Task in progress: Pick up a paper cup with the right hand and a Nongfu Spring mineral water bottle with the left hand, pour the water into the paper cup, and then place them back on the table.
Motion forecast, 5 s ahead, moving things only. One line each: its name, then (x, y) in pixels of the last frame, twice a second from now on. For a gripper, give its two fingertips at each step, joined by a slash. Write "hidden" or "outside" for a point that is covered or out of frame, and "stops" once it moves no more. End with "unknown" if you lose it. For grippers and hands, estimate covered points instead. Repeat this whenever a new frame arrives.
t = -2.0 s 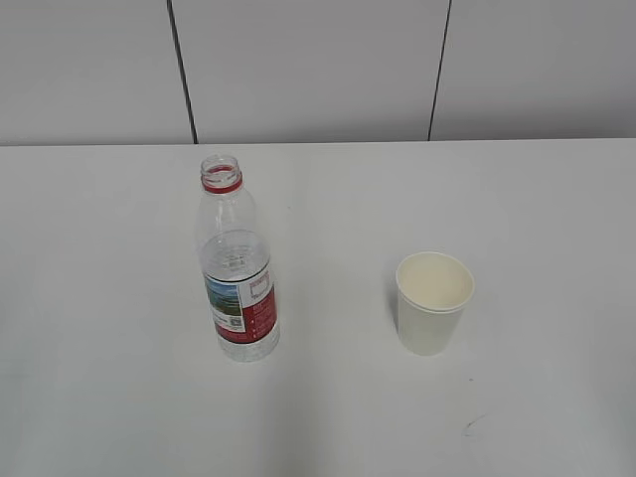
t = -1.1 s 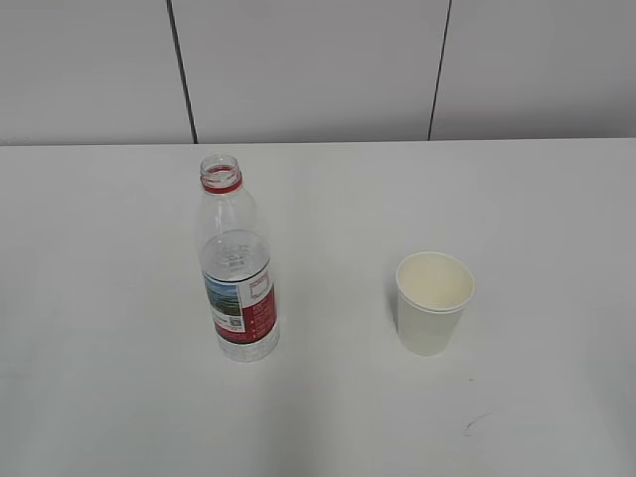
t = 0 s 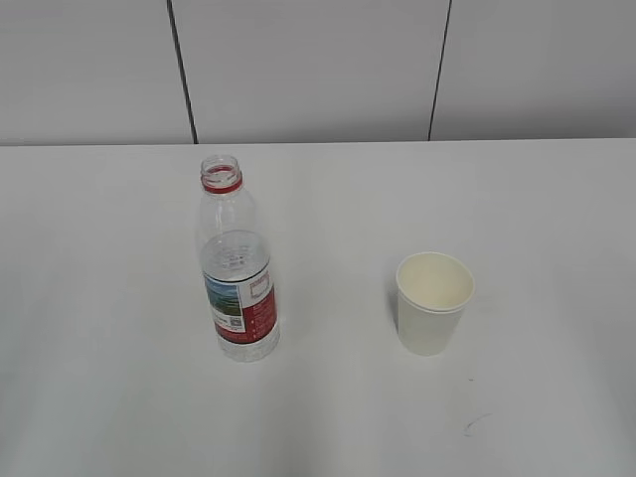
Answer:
robot's left gripper: outside outside outside outside (23, 201)/(75, 219) (88, 238)/(131, 264) (119, 258)/(166, 290) (140, 285)/(184, 323) stops
robot's right gripper: outside outside outside (614, 258)/outside (553, 304)/(608, 281) (517, 370)/(562, 342) (498, 385)/(542, 348) (473, 366)/(513, 324) (451, 360)/(488, 326) (423, 343)/(456, 307) (396, 334)/(427, 298)

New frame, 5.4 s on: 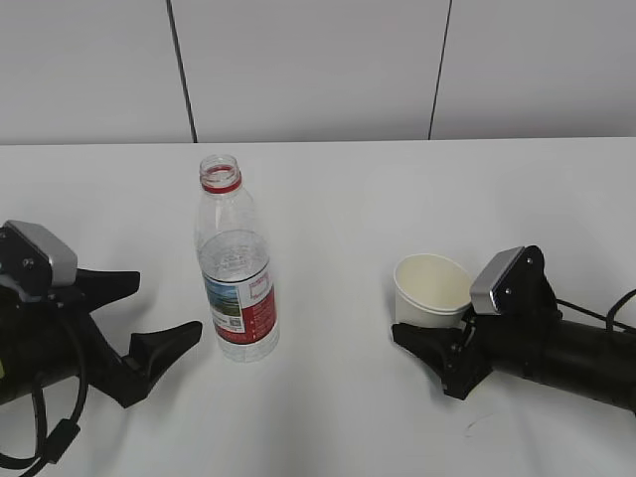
clear water bottle with red label: (237, 266) (237, 265) (238, 264) (240, 264) (240, 264) (236, 253) (231, 236) (226, 219) (222, 214) (224, 205) (234, 196)
white paper cup: (430, 304) (430, 304) (430, 304) (430, 304) (430, 304) (422, 305) (410, 306) (398, 307) (369, 295) (338, 296) (322, 311)
robot's left gripper: (148, 287)/(188, 323) (185, 279)/(217, 319) (199, 259)/(229, 296) (236, 271)/(265, 309) (241, 284)/(267, 314) (243, 288)/(264, 311) (243, 286)/(261, 307) (225, 231)/(246, 256) (216, 215)/(236, 246) (215, 203)/(234, 235) (221, 167)/(239, 202)
robot's right gripper: (399, 331)/(423, 301) (399, 331)/(422, 301) (399, 331)/(422, 301) (398, 331)/(422, 302) (398, 331)/(422, 302) (398, 331)/(422, 302) (391, 333)/(413, 302) (374, 334)/(393, 301) (327, 328)/(344, 293) (310, 329)/(318, 293) (296, 362)/(301, 319)

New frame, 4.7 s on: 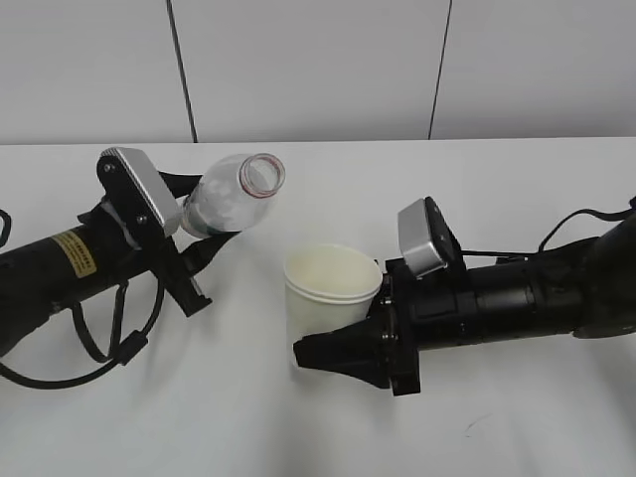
clear water bottle with red label: (228, 197) (238, 196) (241, 200) (241, 202) (242, 199) (243, 196) stops
white paper cup: (330, 304) (317, 315) (316, 321) (316, 331) (317, 332) (317, 331) (318, 331) (318, 331) (319, 335) (320, 340) (320, 341)
robot's left gripper: (217, 186)/(237, 218) (222, 165)/(238, 201) (216, 160)/(230, 196) (216, 158)/(228, 193) (216, 156)/(226, 192) (218, 145)/(227, 181) stops
robot's right gripper: (300, 348)/(307, 309) (296, 362)/(298, 317) (304, 370)/(300, 322) (305, 382)/(302, 334) (307, 382)/(306, 335) (307, 382)/(306, 336) (307, 382)/(307, 336) (308, 381)/(307, 336) (311, 388)/(309, 342) stops

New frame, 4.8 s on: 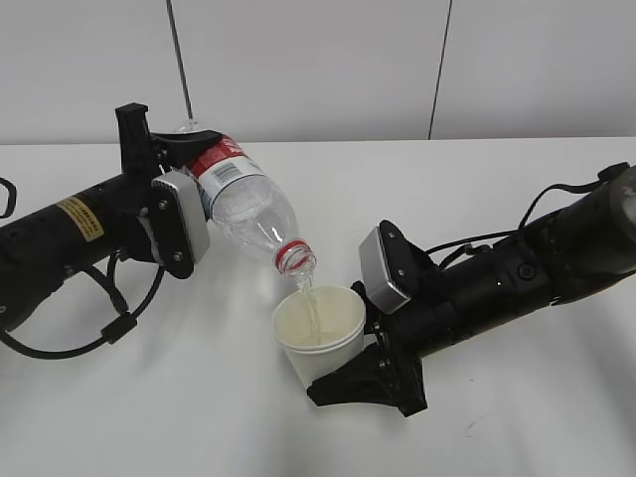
clear water bottle with red label: (242, 194) (242, 193) (243, 192) (243, 193) (244, 193) (244, 193) (244, 193) (245, 192) (244, 185) (231, 157) (212, 126)
white paper cup: (320, 341) (320, 341) (320, 341) (320, 341) (322, 344) (323, 347) (324, 349) (321, 342) (315, 323) (317, 296) (328, 250)
robot's left gripper: (220, 142)/(227, 177) (220, 141)/(228, 175) (220, 141)/(228, 176) (222, 142)/(229, 176) (222, 142)/(229, 176) (222, 141)/(229, 176) (222, 141)/(230, 176) (225, 142)/(232, 176) (223, 140)/(234, 176) (216, 142)/(239, 173) (215, 149)/(241, 167)
robot's right gripper: (313, 392)/(310, 345) (313, 392)/(311, 345) (313, 392)/(311, 345) (314, 392)/(311, 345) (314, 393)/(311, 346) (318, 401)/(313, 353) (319, 402)/(313, 354) (316, 396)/(311, 348) (304, 372)/(302, 324) (295, 344)/(299, 299) (305, 274)/(323, 240)

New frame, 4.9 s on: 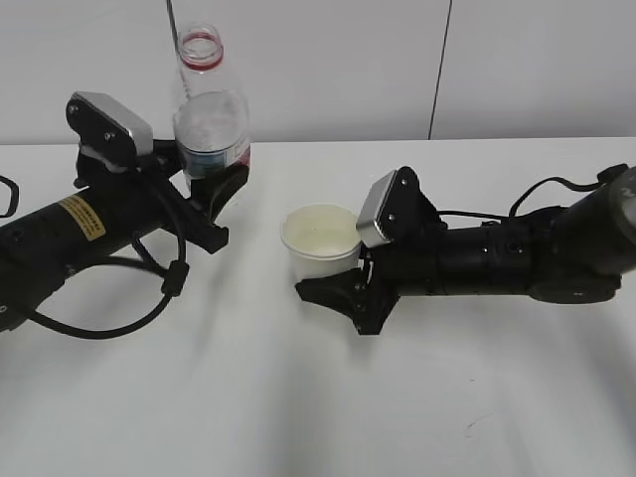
clear water bottle with red label: (211, 121) (221, 149) (231, 177) (243, 203) (245, 206) (245, 206) (244, 209) stops
white paper cup: (324, 252) (350, 239) (375, 225) (396, 218) (394, 222) stops
robot's left gripper: (215, 148)/(241, 168) (220, 169)/(246, 183) (236, 217)/(258, 231) (250, 230)/(271, 247) (252, 232)/(273, 249) (252, 231)/(276, 253) (248, 224)/(279, 251) (218, 239)/(251, 264) (111, 218)/(155, 231) (44, 199)/(97, 208) (40, 143)/(88, 151)
robot's right gripper: (301, 288)/(317, 252) (334, 214)/(364, 191) (377, 212)/(408, 196) (366, 235)/(396, 218) (364, 240)/(394, 223) (364, 240)/(394, 224) (360, 243)/(398, 222) (400, 286)/(443, 266) (483, 275)/(536, 266) (528, 218)/(581, 217) (518, 199)/(568, 201)

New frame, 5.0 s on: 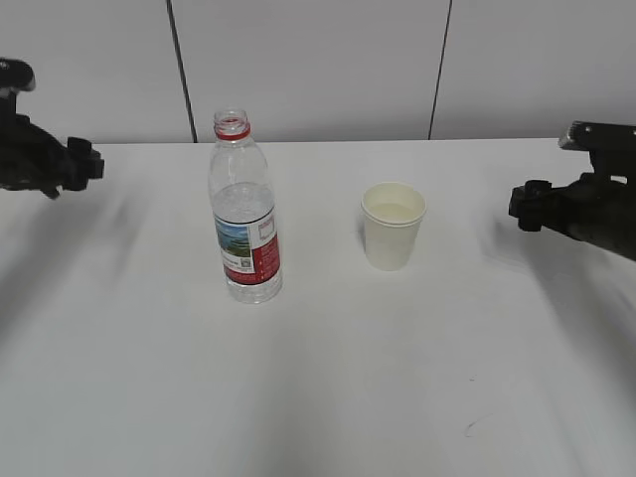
robot's left gripper: (40, 143)/(88, 151) (25, 140)/(72, 146) outside/(12, 175) outside/(7, 160) outside outside stops
robot's right gripper: (518, 199)/(568, 201) (528, 181)/(581, 181) (559, 190)/(616, 187) (546, 192)/(603, 194) (624, 228)/outside outside outside outside outside outside outside

